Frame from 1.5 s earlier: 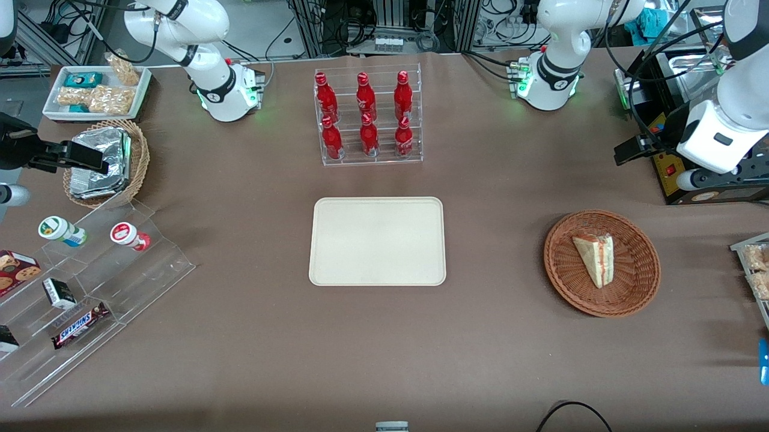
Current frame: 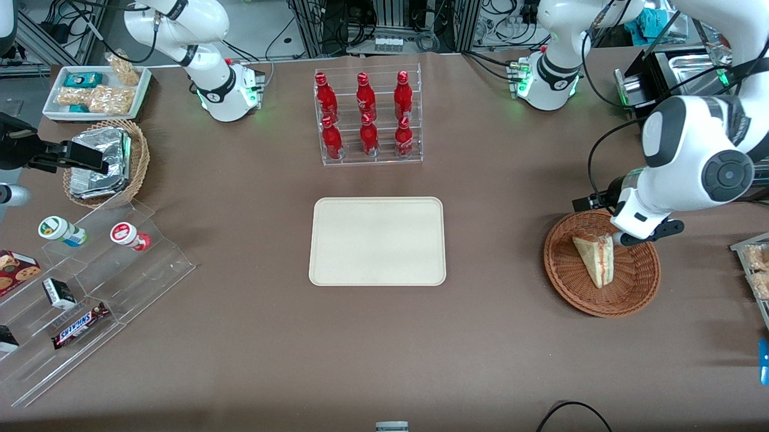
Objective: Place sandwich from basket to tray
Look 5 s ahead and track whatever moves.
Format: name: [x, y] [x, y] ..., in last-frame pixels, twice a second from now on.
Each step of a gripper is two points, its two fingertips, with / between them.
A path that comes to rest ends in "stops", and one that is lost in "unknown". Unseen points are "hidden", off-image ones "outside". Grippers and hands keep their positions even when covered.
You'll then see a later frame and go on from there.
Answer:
triangular sandwich: [596, 258] [596, 258] [596, 258] [596, 258] [594, 253] [563, 243] [507, 238] [462, 235] [416, 233] [385, 231] [380, 230]
gripper: [577, 205]/[613, 196] [585, 224]/[618, 213] [582, 240]/[612, 231] [588, 248]/[617, 238] [593, 248]/[604, 245] [570, 233]/[576, 232] [496, 219]/[502, 220] [436, 219]/[441, 220] [399, 214]/[405, 214] [380, 219]/[389, 218] [365, 222]/[391, 219]

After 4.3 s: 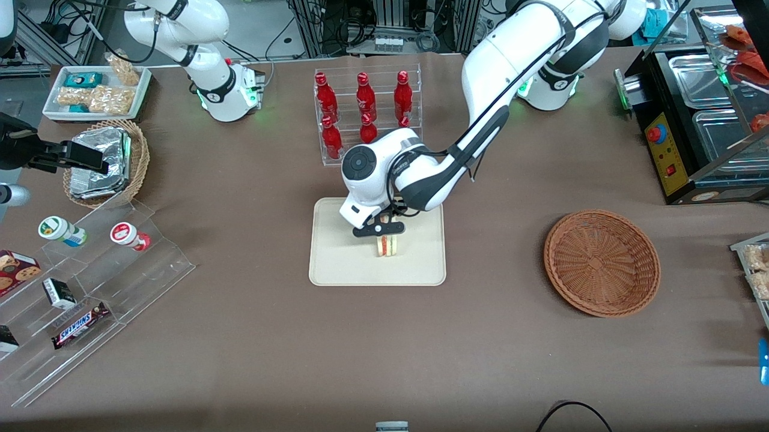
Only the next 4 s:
gripper: [383, 218]/[390, 218] [370, 219]/[389, 218] [365, 225]/[397, 221] [436, 217]/[476, 213] [551, 182]/[599, 175] [605, 157]/[654, 145] [615, 141]/[664, 131] [603, 144]/[651, 133] [618, 157]/[665, 144]

